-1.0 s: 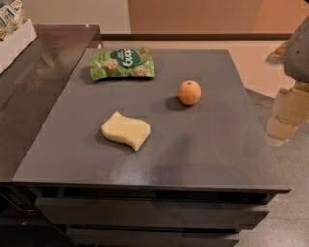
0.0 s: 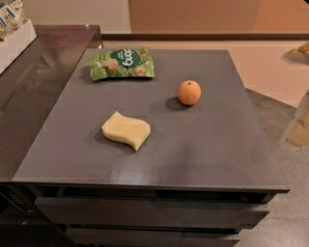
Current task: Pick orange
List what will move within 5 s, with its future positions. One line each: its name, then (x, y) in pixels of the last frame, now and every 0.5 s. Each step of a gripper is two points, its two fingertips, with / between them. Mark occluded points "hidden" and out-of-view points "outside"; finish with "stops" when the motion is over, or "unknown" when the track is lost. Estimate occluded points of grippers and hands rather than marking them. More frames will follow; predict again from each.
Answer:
robot gripper: (287, 146)/(284, 57) (266, 135)/(270, 54) (244, 124)/(255, 50) (226, 116)/(245, 50) (215, 113)/(241, 54) (204, 108)/(231, 57) (197, 107)/(223, 60) (191, 109)/(216, 64) (185, 110)/(210, 68) (184, 106)/(197, 80) (183, 101)/(191, 84)

